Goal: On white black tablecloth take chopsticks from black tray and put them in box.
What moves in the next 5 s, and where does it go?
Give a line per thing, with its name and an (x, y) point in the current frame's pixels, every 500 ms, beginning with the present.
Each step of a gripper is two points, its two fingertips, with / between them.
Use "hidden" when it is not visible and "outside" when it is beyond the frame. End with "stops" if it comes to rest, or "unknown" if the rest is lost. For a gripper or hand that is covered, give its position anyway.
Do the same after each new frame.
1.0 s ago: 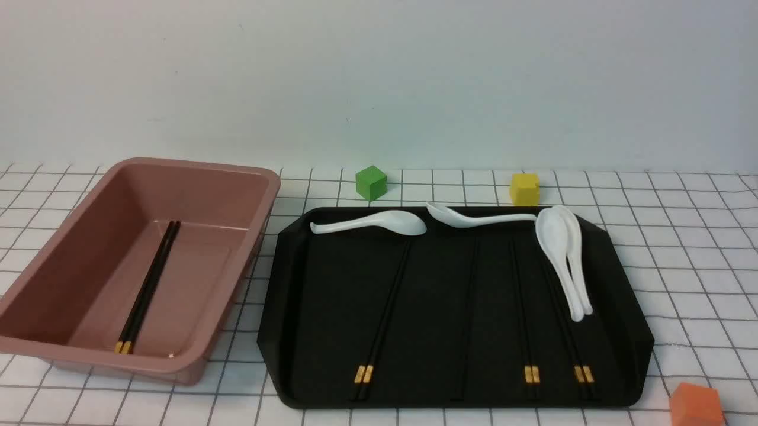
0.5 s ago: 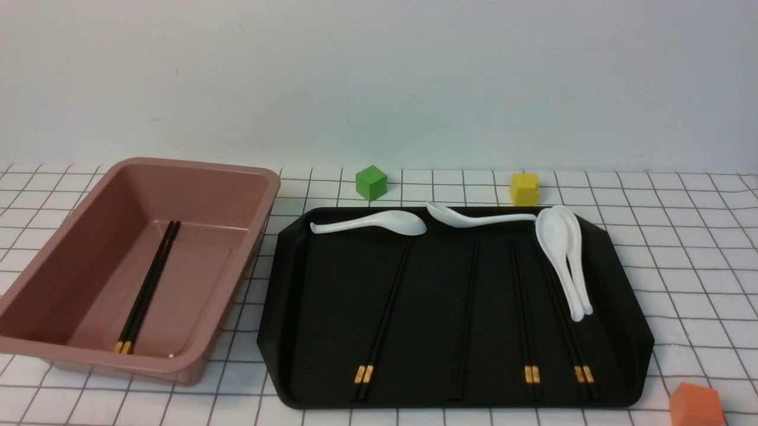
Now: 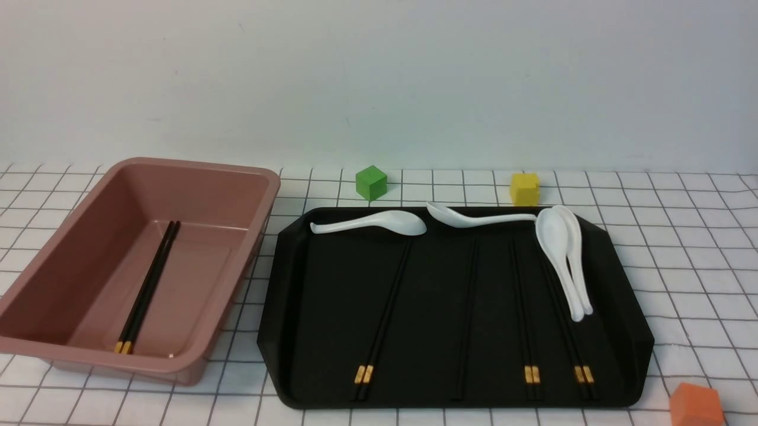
pair of black chopsticks with gold bands: (384, 321) (384, 321) (384, 321) (384, 321) (384, 321) (384, 321) (384, 321) (381, 296) (377, 254) (305, 221) (142, 227)
robot's left gripper: outside outside outside outside (149, 394)/(159, 389) (286, 391)/(298, 390) (338, 346)/(372, 352) (356, 358)/(387, 364) (363, 361)/(375, 363) (242, 201)/(257, 201) (140, 261)/(153, 259)

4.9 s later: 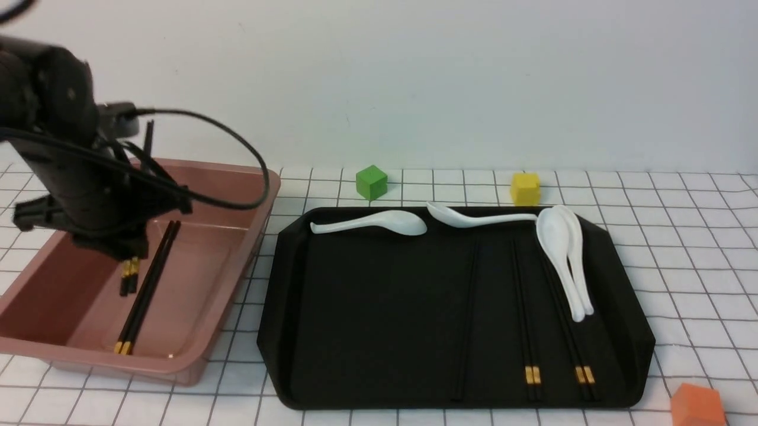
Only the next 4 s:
pair of black chopsticks with gold bands: (139, 211) (158, 292) stops
robot's left gripper: (128, 252)/(142, 250) (147, 302)/(164, 300) (58, 211)/(58, 211) outside outside outside outside outside outside

